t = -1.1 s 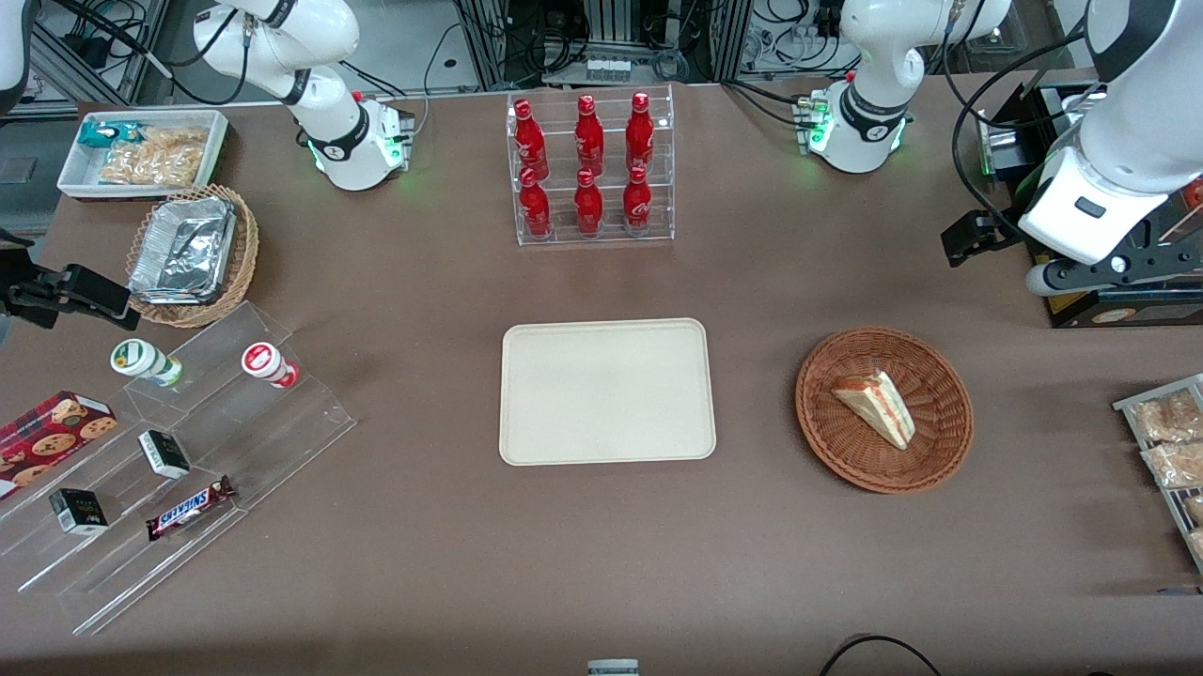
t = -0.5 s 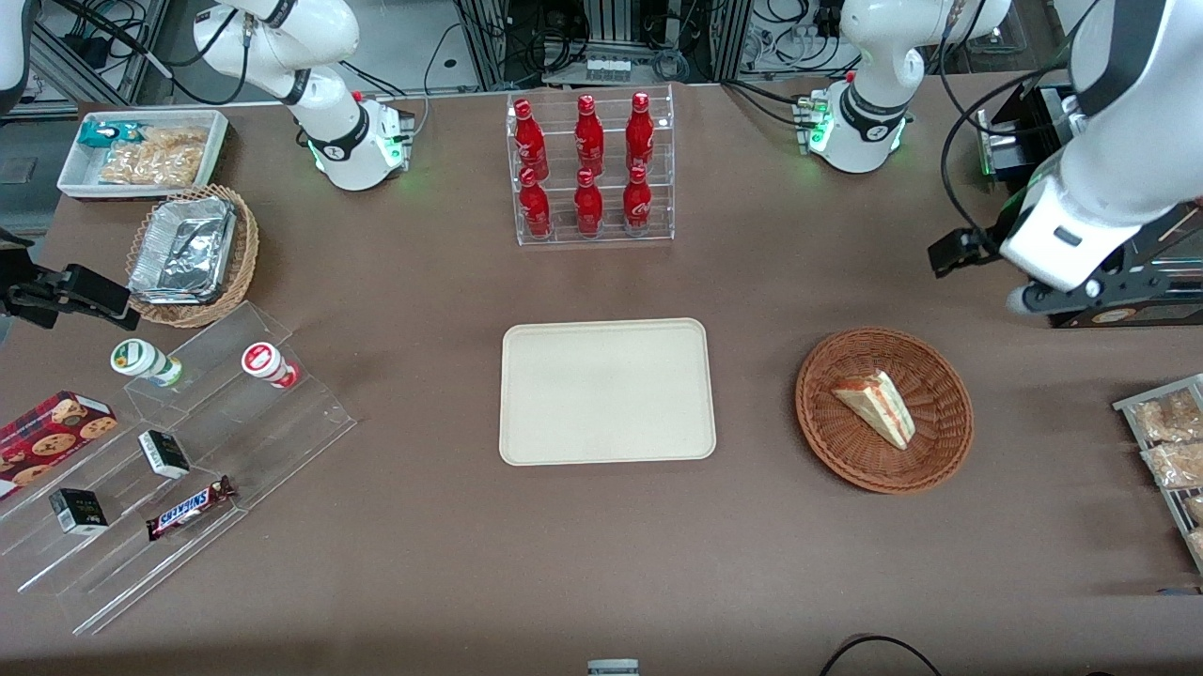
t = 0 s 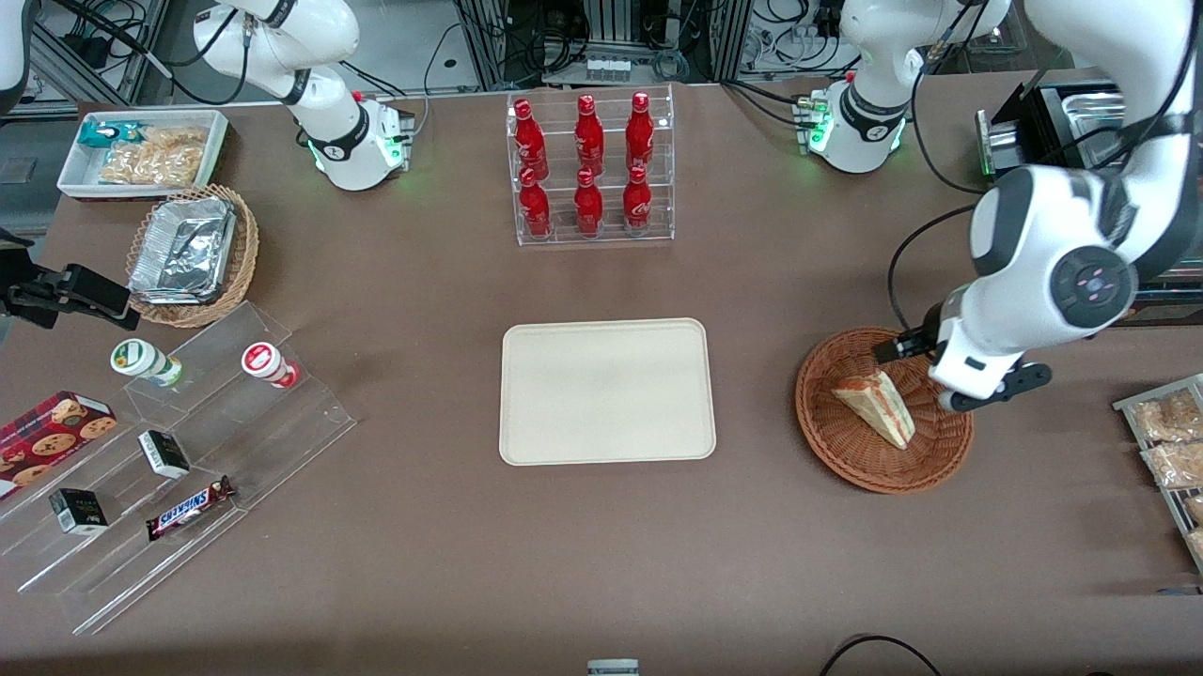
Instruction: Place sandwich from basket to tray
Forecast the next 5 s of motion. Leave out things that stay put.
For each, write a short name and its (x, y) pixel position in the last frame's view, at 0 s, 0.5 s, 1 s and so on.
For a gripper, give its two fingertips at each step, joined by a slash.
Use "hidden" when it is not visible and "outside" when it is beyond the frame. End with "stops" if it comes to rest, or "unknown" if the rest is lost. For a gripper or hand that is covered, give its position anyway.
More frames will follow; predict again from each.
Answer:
wrapped triangular sandwich: (876, 406) (876, 406) (876, 406) (876, 406) (876, 406) (875, 410) (842, 408) (756, 383) (617, 366) (593, 371) (592, 372)
gripper: (882, 354)/(938, 334) (862, 381)/(905, 351) (866, 398)/(904, 365) (865, 413)/(899, 377) (859, 427)/(889, 389) (857, 426)/(882, 394) (867, 413)/(875, 404) (757, 361)/(765, 357) (608, 337)/(620, 336) (581, 357)/(604, 354) (596, 388)/(650, 377)

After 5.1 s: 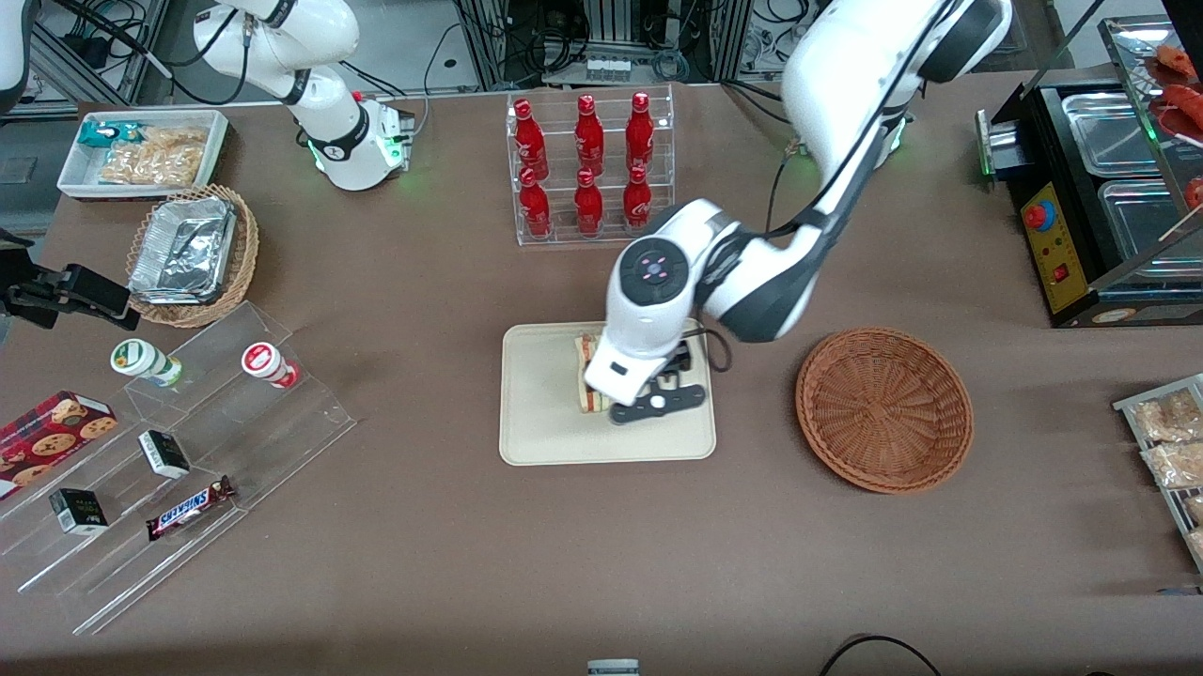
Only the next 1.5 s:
gripper: (607, 390)/(662, 377) (783, 374)/(848, 353) (933, 318)/(1008, 302) (968, 256)/(1046, 244)

